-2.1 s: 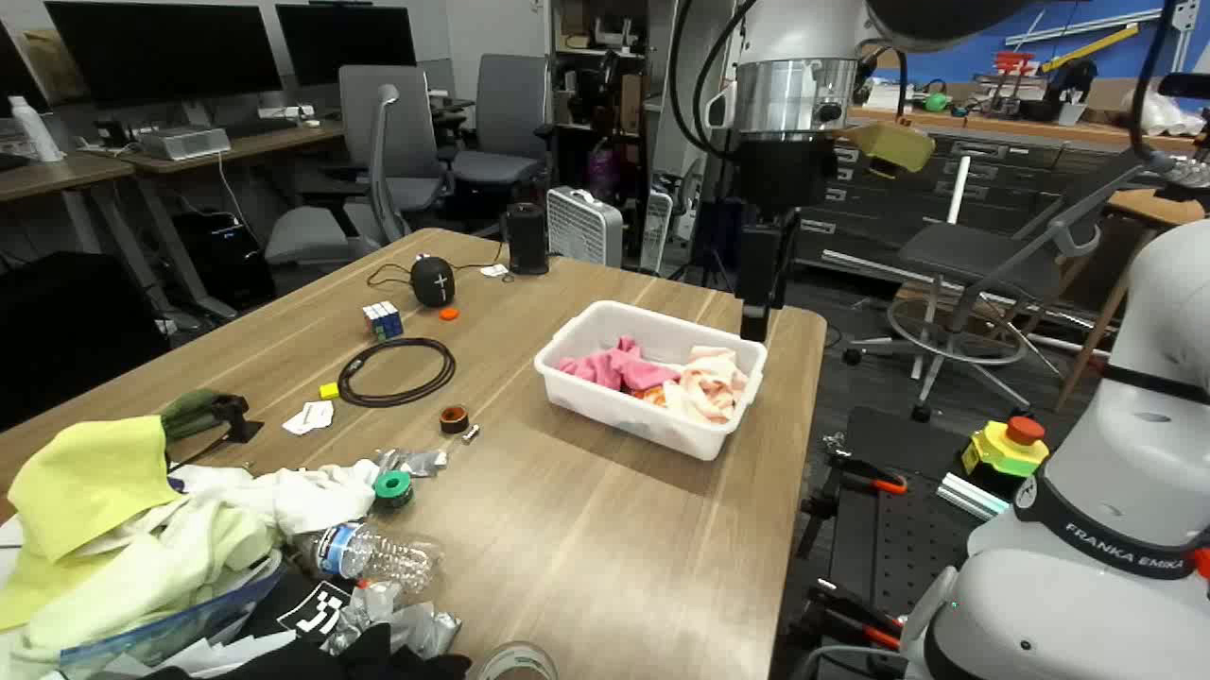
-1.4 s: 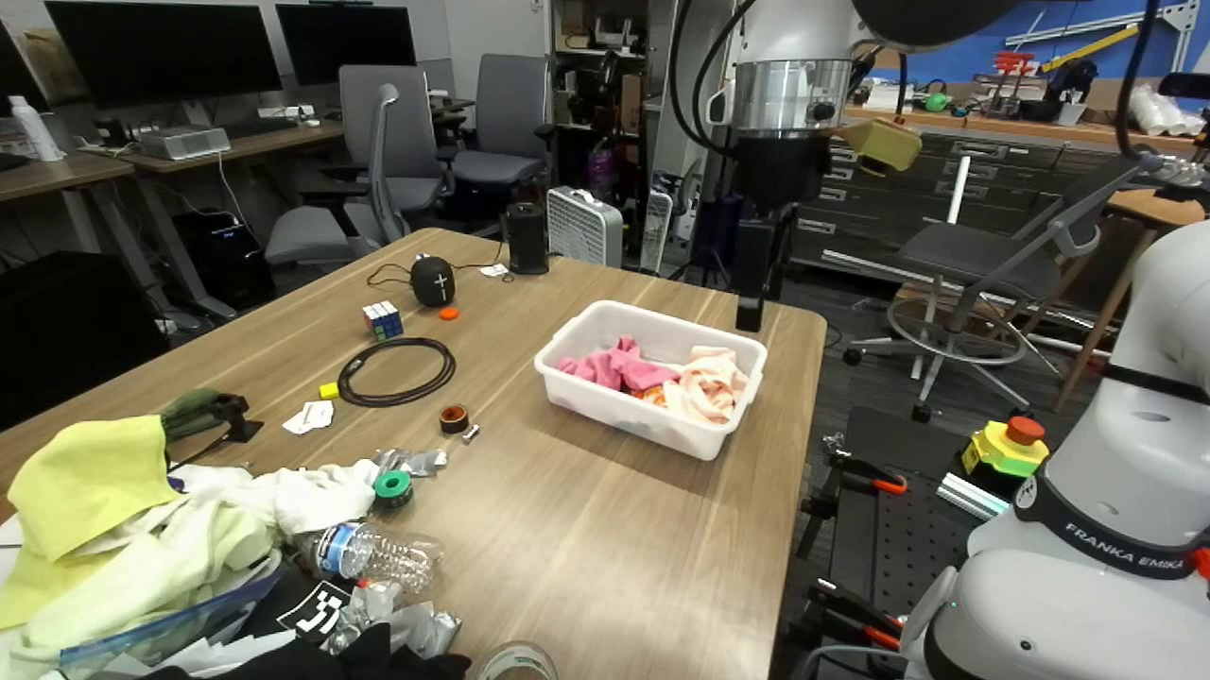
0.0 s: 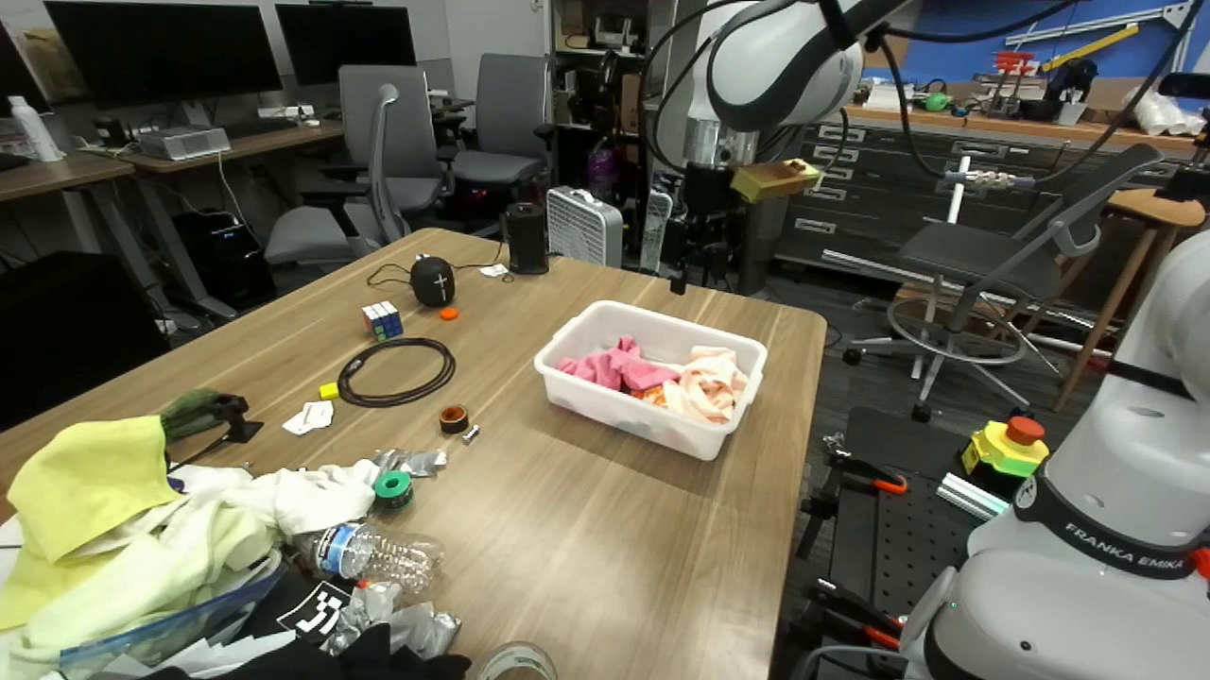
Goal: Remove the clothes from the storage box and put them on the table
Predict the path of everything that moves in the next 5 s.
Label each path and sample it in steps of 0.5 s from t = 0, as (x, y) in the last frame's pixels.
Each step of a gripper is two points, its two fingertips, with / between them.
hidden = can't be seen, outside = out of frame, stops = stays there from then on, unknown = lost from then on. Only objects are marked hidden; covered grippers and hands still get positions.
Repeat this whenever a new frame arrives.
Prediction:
peach printed shirt: (701, 387) (701, 387) (701, 387) (701, 387) (701, 388) (701, 391) (699, 391) (697, 390) (691, 383) (686, 348) (681, 314)
gripper: (717, 277)/(680, 291) (717, 310)/(681, 325) (726, 343)/(691, 358) (714, 365)/(680, 382) (709, 375)/(676, 394) (717, 387)/(684, 407) (708, 396)/(687, 410) (694, 398)/(690, 401) (693, 380)/(688, 382) (699, 344)/(693, 346) (699, 286)/(694, 288)

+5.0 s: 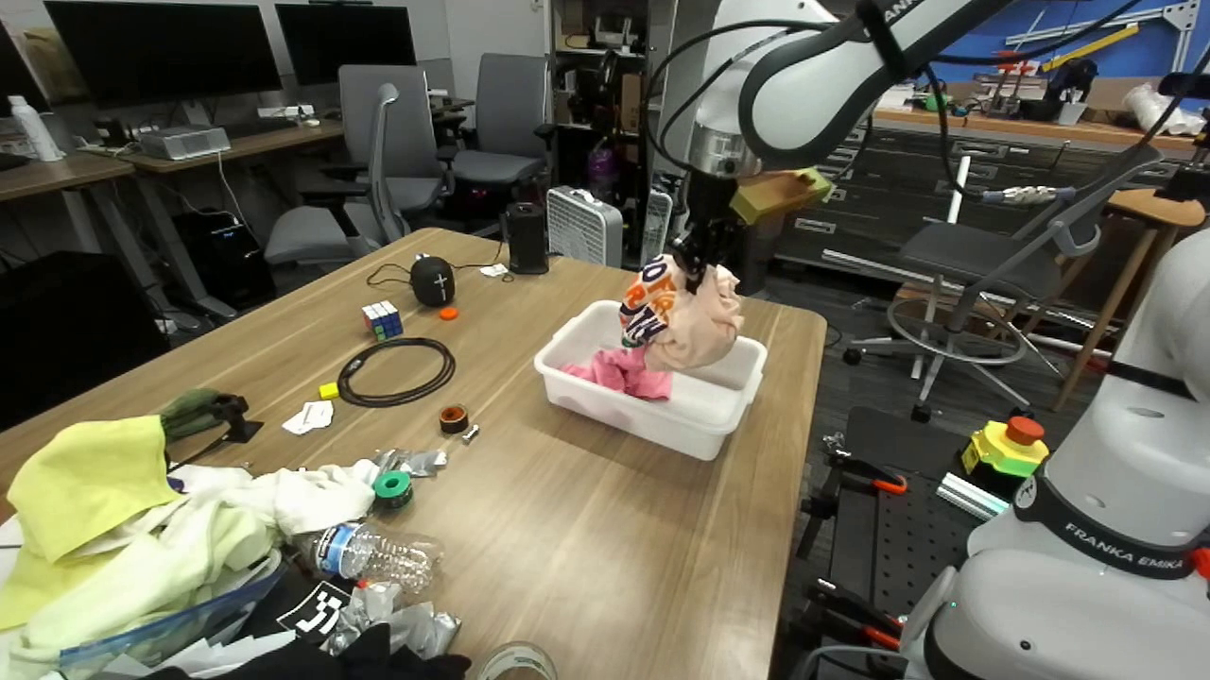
peach printed shirt: (681, 314) (674, 283) (640, 343) (614, 411) (607, 471) (607, 521) (607, 571) stops
gripper: (699, 286)/(694, 288) (697, 252)/(691, 255) (663, 303)/(658, 309) (629, 368)/(626, 376) (624, 399)/(620, 425) (628, 360)/(617, 422) (644, 277)/(618, 321) (670, 232)/(634, 259) (676, 258)/(640, 275) (666, 298)/(631, 317) (655, 322)/(623, 342)

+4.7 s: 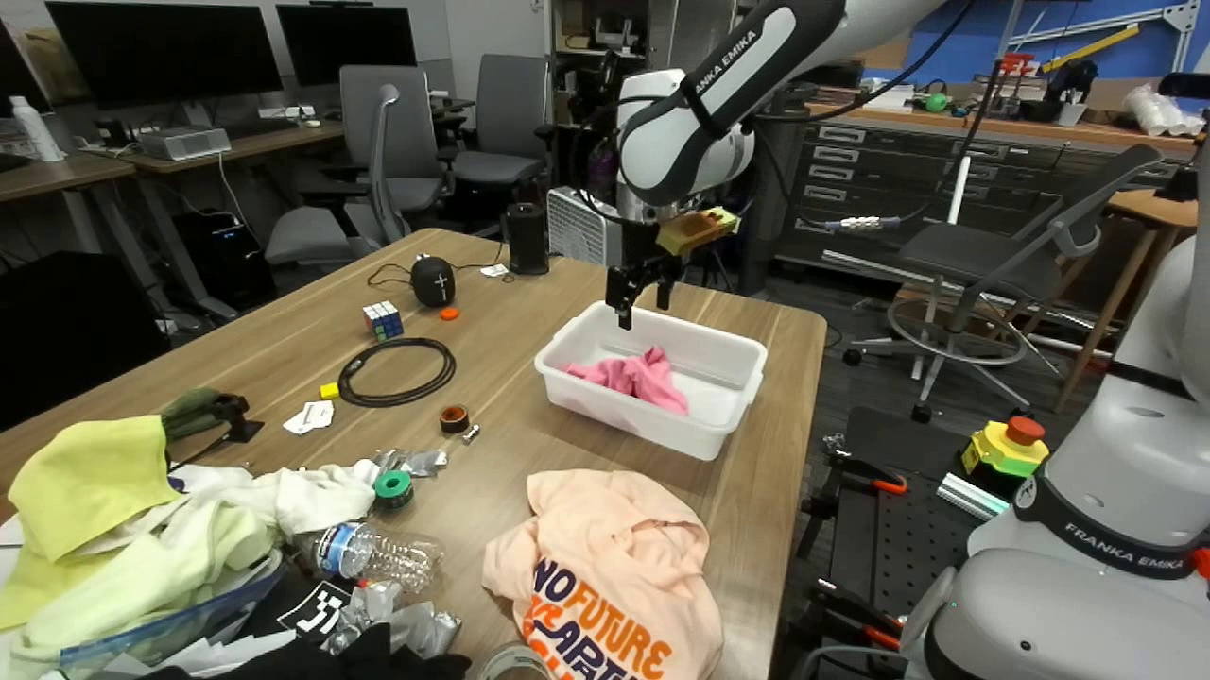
pink cloth: (630, 382) (630, 382) (630, 382) (630, 383) (630, 383) (632, 384) (633, 385) (609, 366) (600, 303) (584, 330) (565, 392)
gripper: (662, 307)/(628, 326) (653, 329)/(621, 349) (647, 348)/(617, 367) (644, 372)/(615, 391) (642, 382)/(613, 402) (640, 397)/(621, 410) (637, 410)/(633, 413) (615, 371)/(612, 373) (604, 297)/(600, 299) (613, 276)/(610, 278) (579, 334)/(577, 339)

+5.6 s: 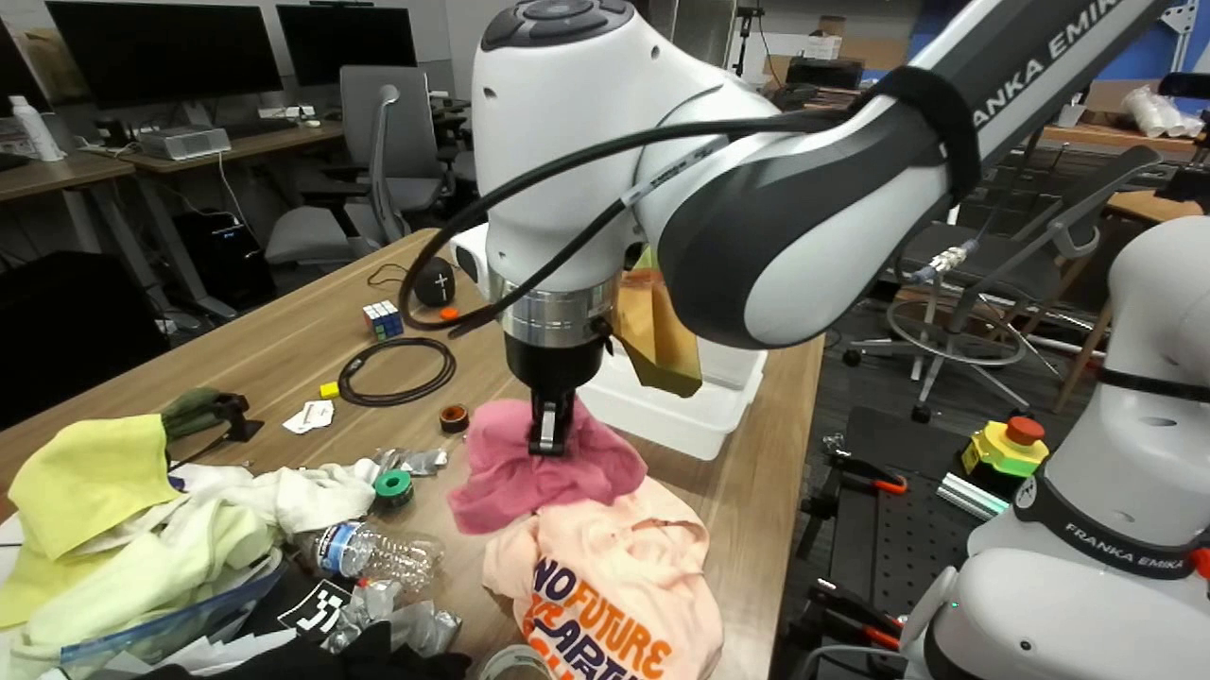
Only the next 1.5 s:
pink cloth: (543, 467) (546, 558) (546, 576) (546, 576)
gripper: (552, 436)/(551, 447) (569, 422)/(566, 477) (649, 392)/(651, 461) (708, 370)/(707, 428)

